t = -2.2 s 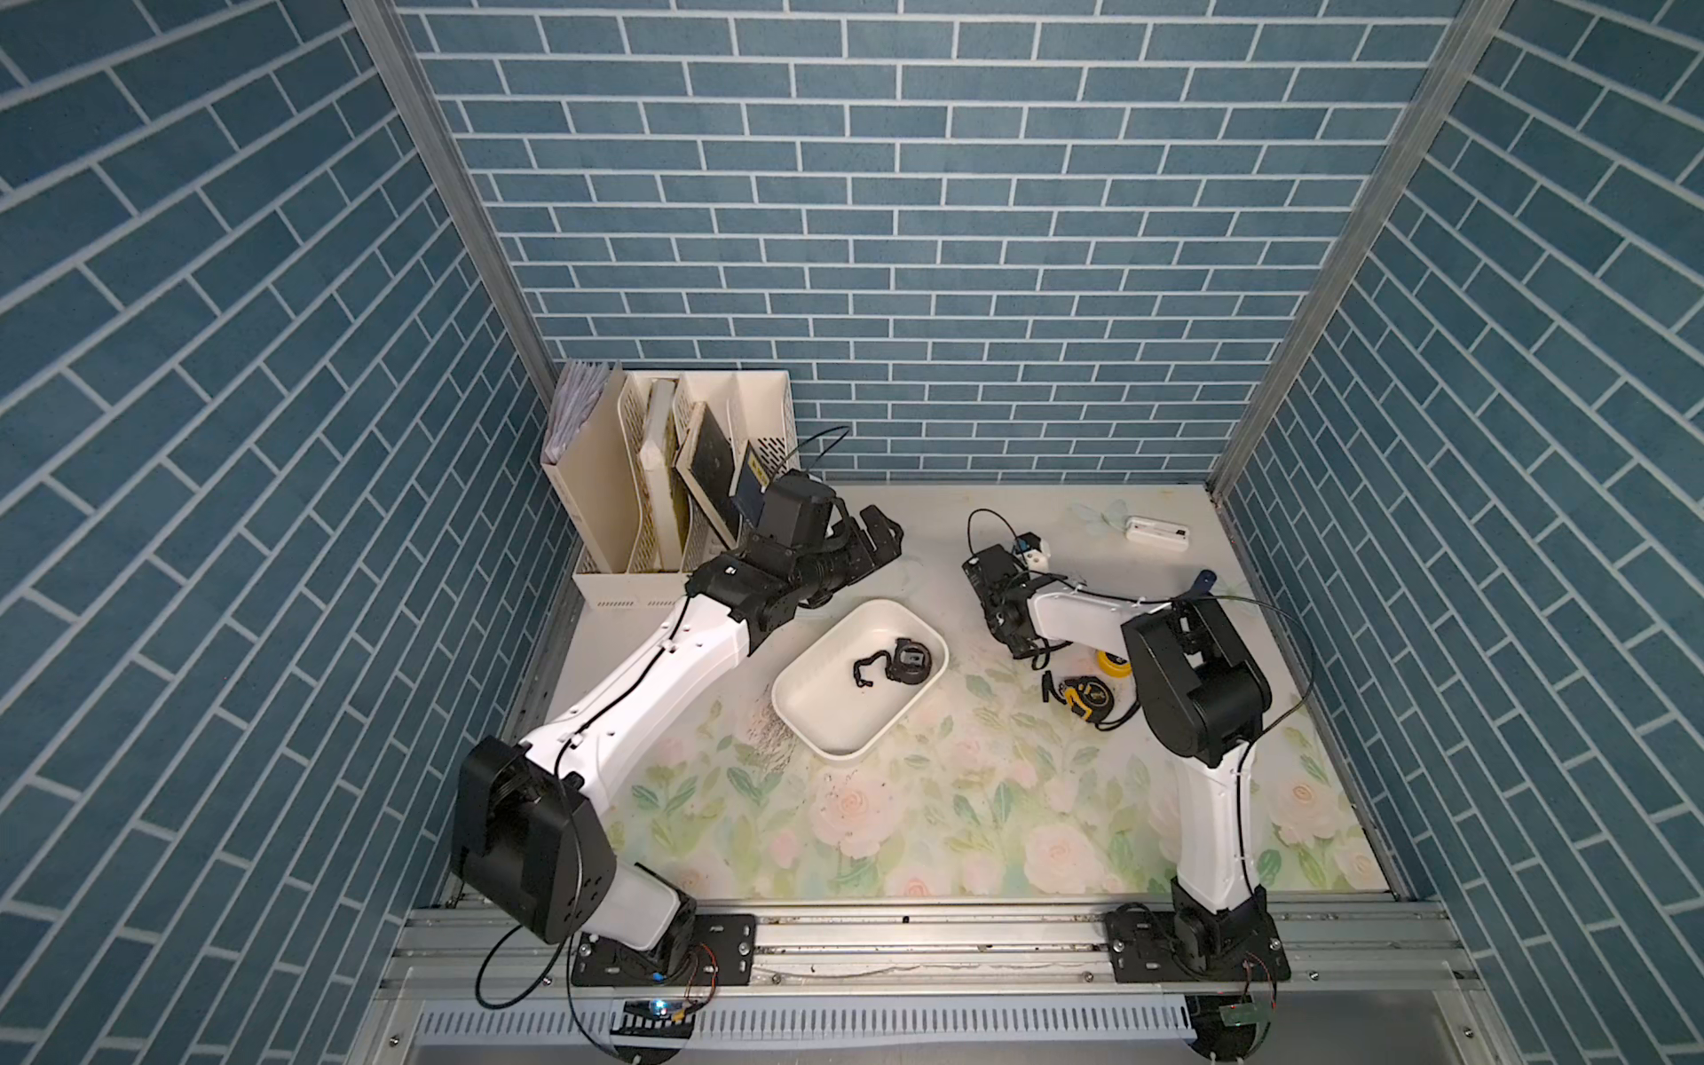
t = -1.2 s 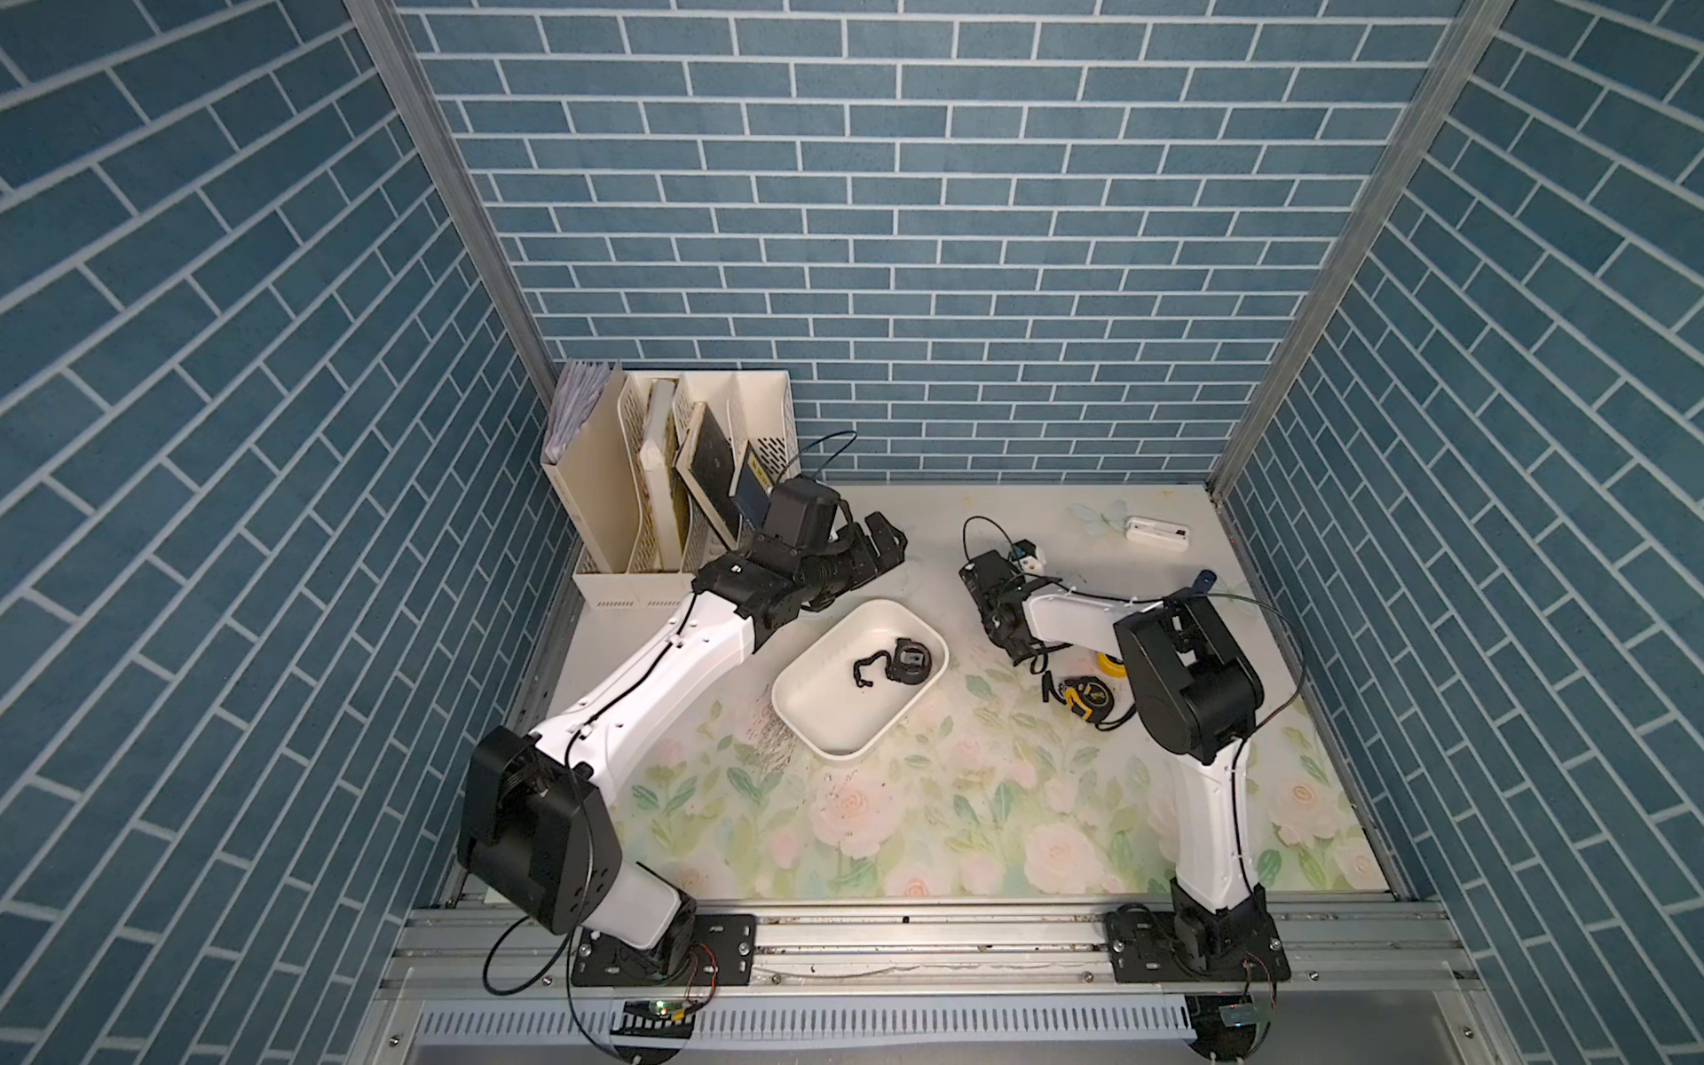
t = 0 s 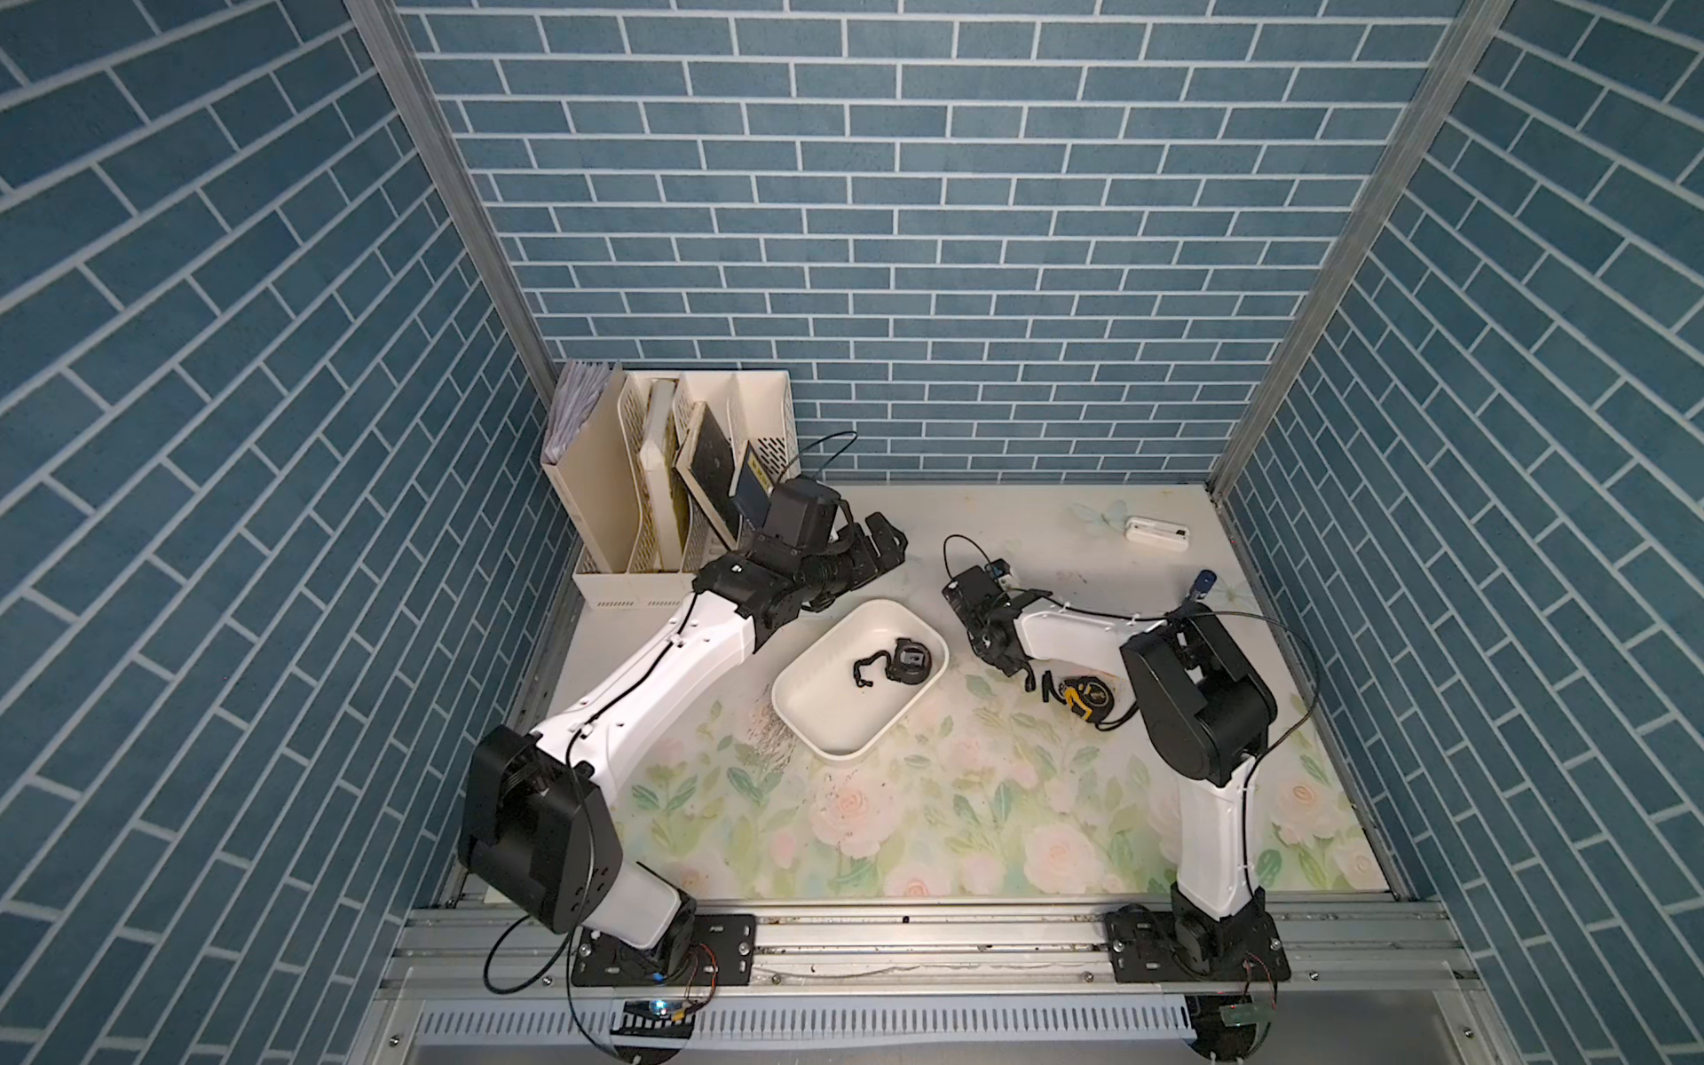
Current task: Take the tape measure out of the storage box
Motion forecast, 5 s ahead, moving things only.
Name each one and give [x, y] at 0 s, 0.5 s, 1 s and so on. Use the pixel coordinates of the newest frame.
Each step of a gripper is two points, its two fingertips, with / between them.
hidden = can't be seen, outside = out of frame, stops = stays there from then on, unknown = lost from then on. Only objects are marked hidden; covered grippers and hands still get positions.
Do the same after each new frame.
robot's left gripper: [851, 573]/[904, 540] [844, 625]/[902, 599] [859, 666]/[921, 653] [870, 660]/[932, 652] [869, 660]/[931, 658] [864, 659]/[926, 660] [856, 654]/[918, 656] [864, 656]/[926, 660] [866, 661]/[928, 666] stops
robot's right gripper: [1019, 639]/[1061, 623] [1023, 603]/[1073, 594] [1038, 598]/[1090, 593] stops

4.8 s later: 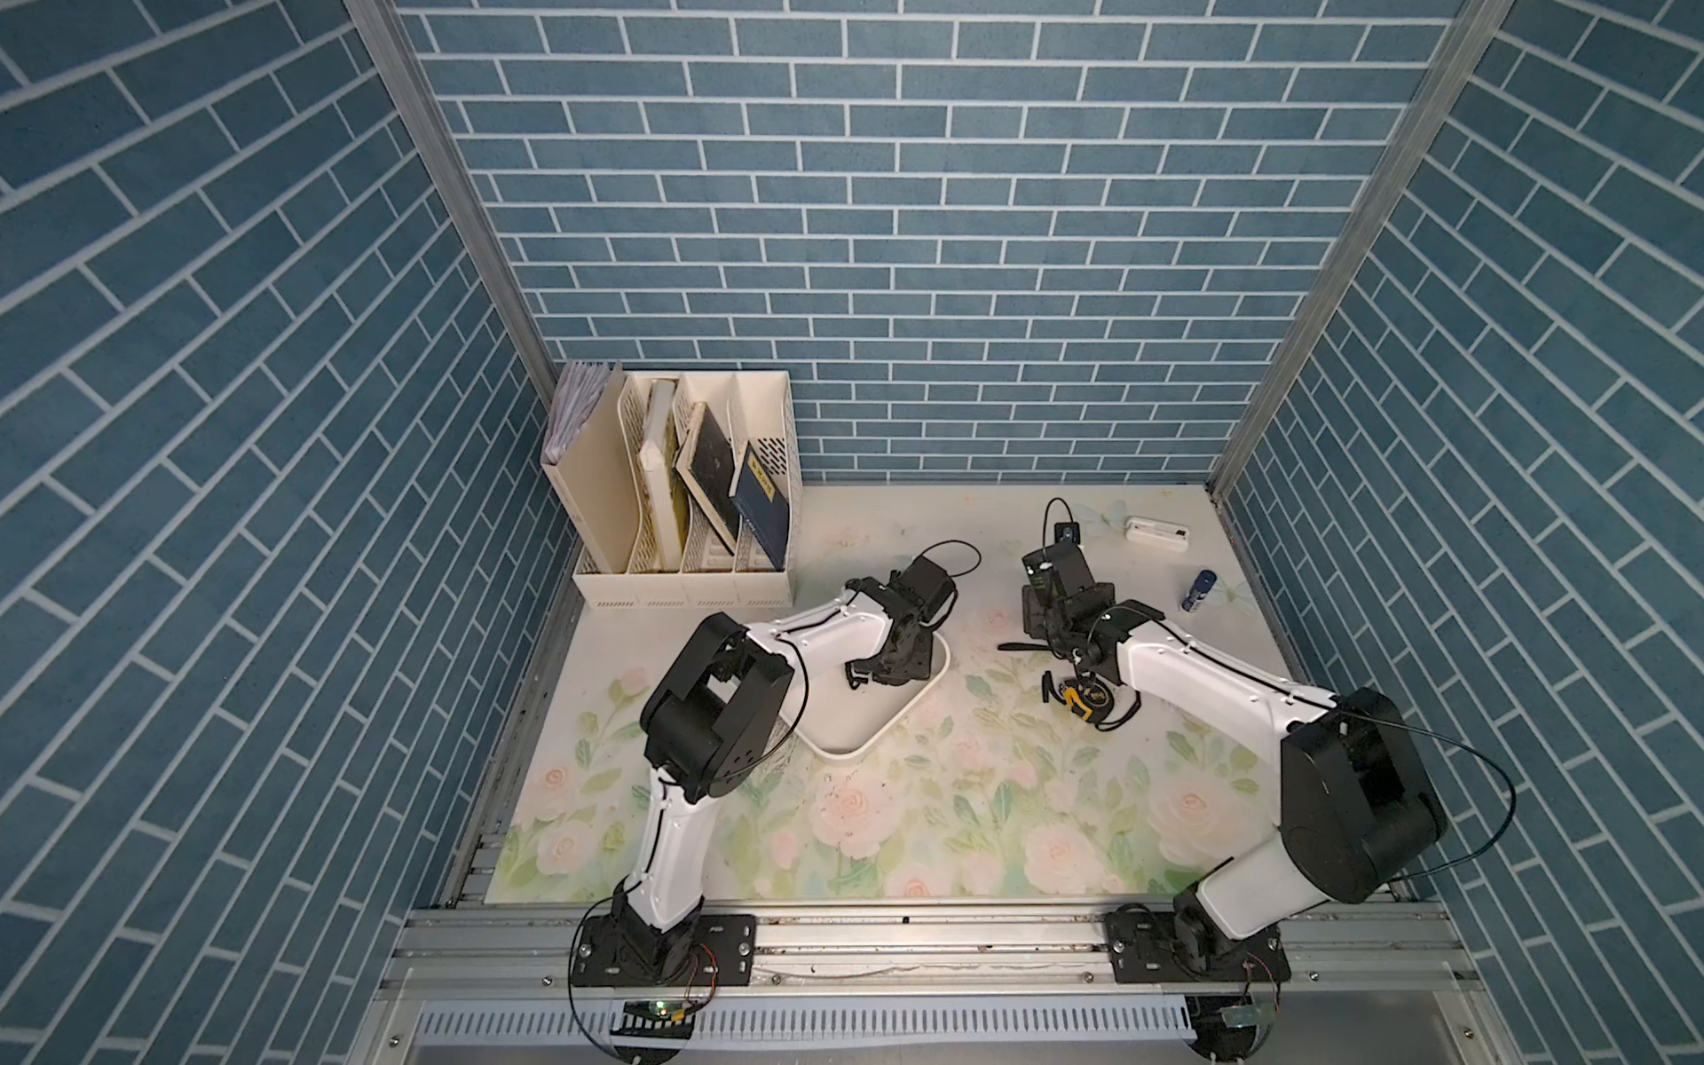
black tape measure with yellow label: [900, 658] [902, 637] [903, 590] [920, 562] [949, 557] [969, 554] [972, 556] [976, 558] [987, 555] [1018, 570] [1028, 656]
robot's left gripper: [878, 663]/[916, 666] [876, 656]/[915, 659] [878, 574]/[922, 571] [938, 565]/[971, 550] [959, 554]/[988, 537] [961, 566]/[989, 548] [960, 569]/[987, 550] [962, 574]/[989, 554] [955, 573]/[983, 551] [910, 559]/[960, 532] [845, 542]/[904, 519]
robot's right gripper: [1041, 596]/[1091, 596] [1037, 594]/[1087, 593] [1046, 595]/[1096, 597] [1016, 612]/[1055, 604] [982, 613]/[1013, 596] [969, 582]/[998, 566] [954, 575]/[983, 559] [949, 565]/[974, 553] [951, 563]/[969, 554] [1001, 563]/[1025, 560] [1040, 653]/[1066, 650]

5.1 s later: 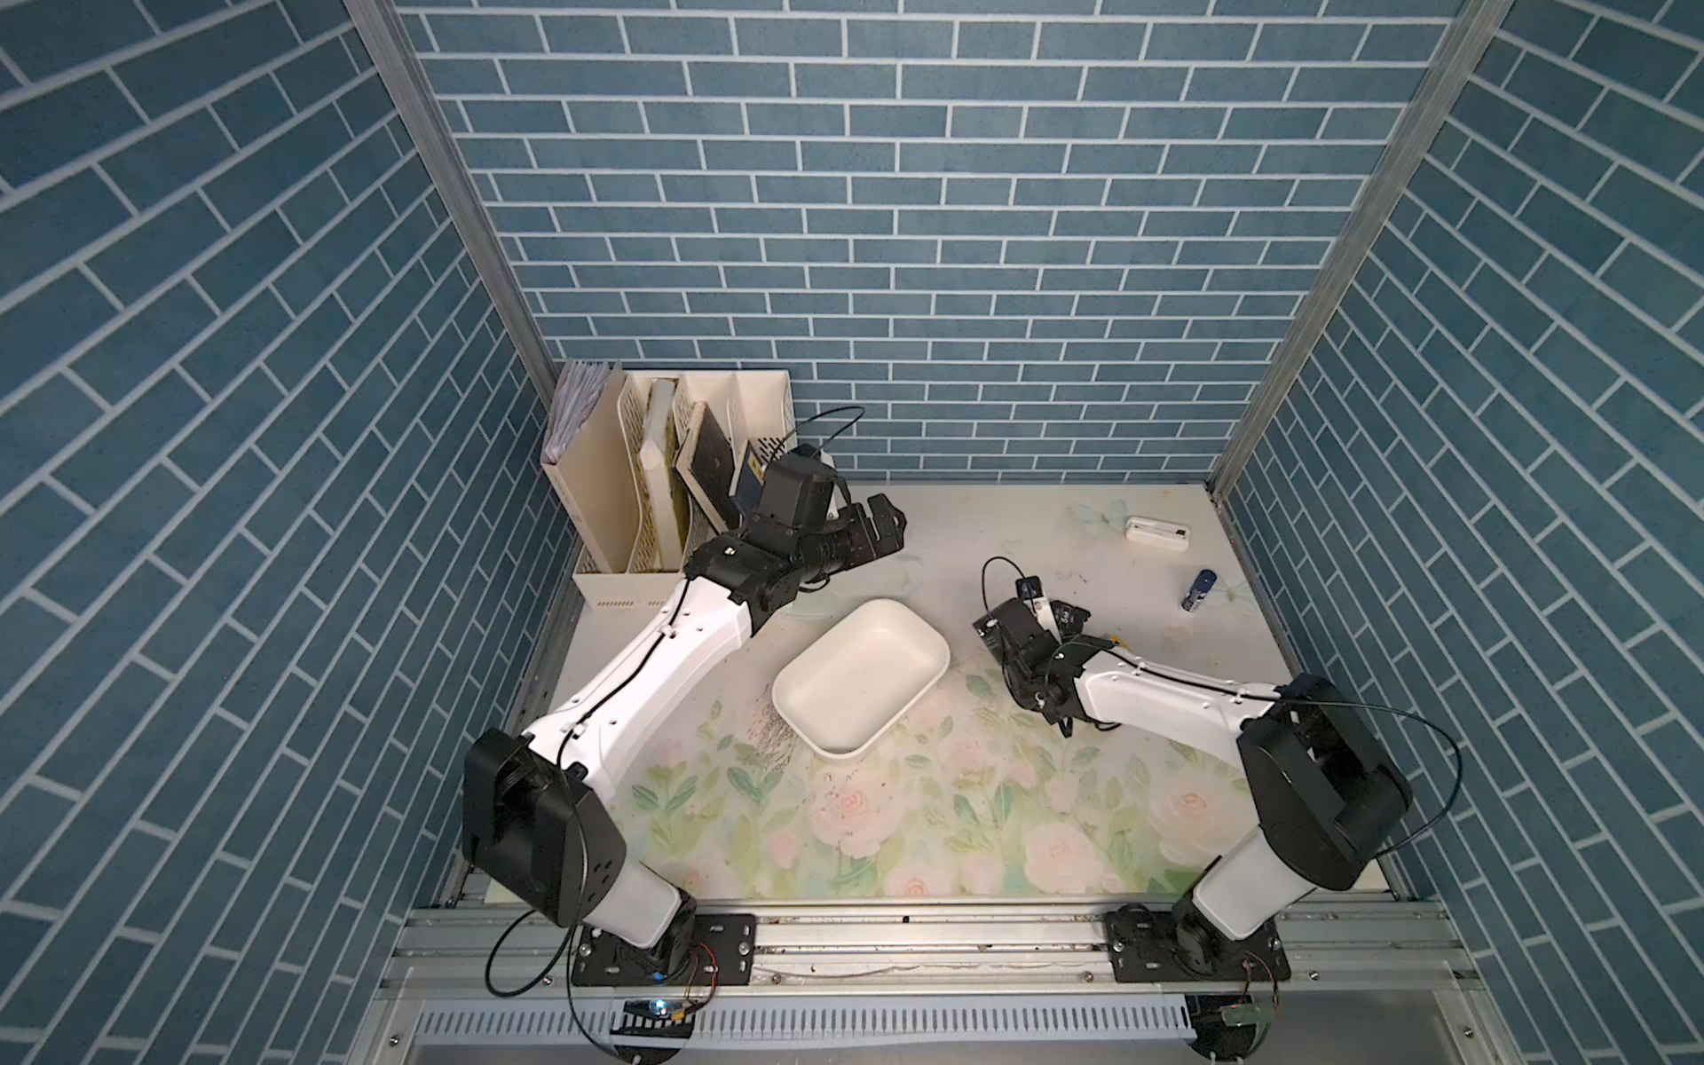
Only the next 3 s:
robot's left gripper: [844, 543]/[904, 520] [842, 553]/[901, 529] [838, 554]/[898, 530] [835, 554]/[896, 530] [817, 543]/[882, 526] [713, 583]/[783, 576] [654, 621]/[723, 607]
robot's right gripper: [1040, 652]/[1065, 648] [1028, 670]/[1051, 663] [1014, 676]/[1048, 665] [993, 680]/[1050, 661] [999, 626]/[1071, 613] [1142, 582]/[1219, 595] [1142, 638]/[1212, 651]

